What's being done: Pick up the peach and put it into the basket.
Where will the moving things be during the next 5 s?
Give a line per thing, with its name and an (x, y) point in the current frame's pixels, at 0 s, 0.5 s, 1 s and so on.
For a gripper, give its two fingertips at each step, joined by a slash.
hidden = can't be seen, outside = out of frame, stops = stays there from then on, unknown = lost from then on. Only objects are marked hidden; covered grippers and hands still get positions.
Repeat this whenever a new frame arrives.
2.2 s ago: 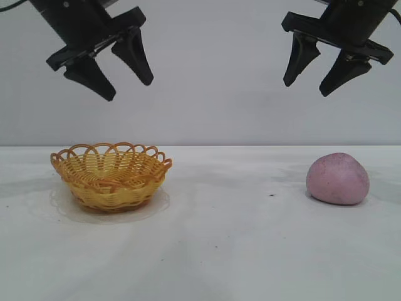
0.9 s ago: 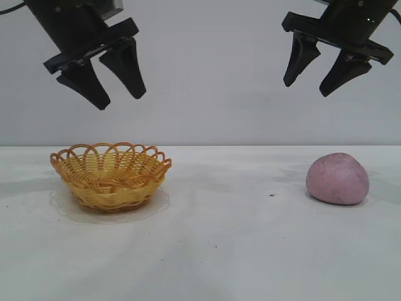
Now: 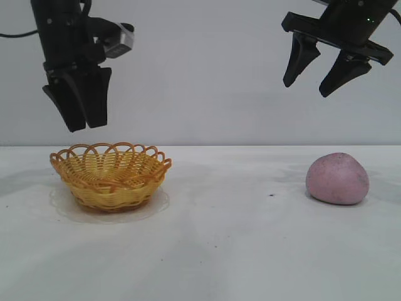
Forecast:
yellow wicker basket: (111, 176) (111, 176) (115, 177) (135, 158) (168, 120) (194, 136) (210, 162) (208, 164) (205, 171) (204, 174) (204, 174)
robot's left gripper: (84, 136)/(97, 134) (88, 160)/(101, 160) (96, 174)/(98, 174) (106, 159)/(106, 159) (119, 110)/(119, 110) (148, 151)/(148, 151) (154, 184)/(154, 184) (155, 174)/(155, 174) (152, 176)/(165, 167) (140, 177)/(176, 156) (60, 135)/(92, 136)

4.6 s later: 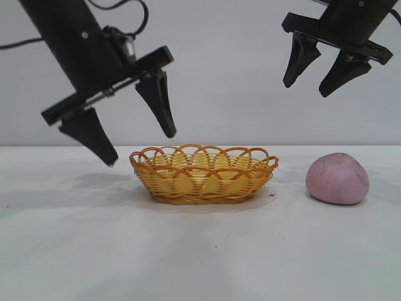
robot's left gripper: (132, 164)/(167, 148) (33, 130)/(64, 136) outside outside outside stops
robot's right gripper: (286, 93)/(308, 99) (286, 94)/(307, 100) (286, 94)/(308, 100) (287, 95)/(309, 101) (287, 95)/(309, 101) (287, 96)/(309, 102) (287, 95)/(309, 102) (297, 83)/(318, 87) (307, 90)/(328, 96) (334, 102)/(360, 111) (315, 117)/(339, 120)

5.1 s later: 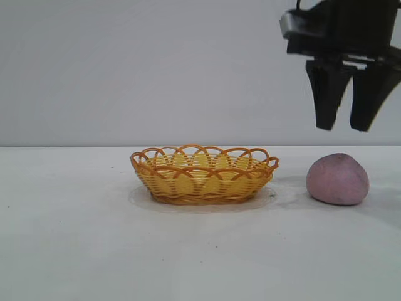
pink peach: (338, 179) (338, 180) (328, 148) (241, 82) (216, 143) (209, 165) (208, 169) stops
robot's right gripper: (322, 133)/(347, 134) (331, 178)/(346, 178) (327, 148)/(327, 148) (245, 70)/(245, 70) (209, 134)/(209, 134) (197, 142)/(214, 144) (201, 113)/(222, 115) (275, 102)/(296, 103) (349, 90)/(371, 91) (393, 21)/outside outside

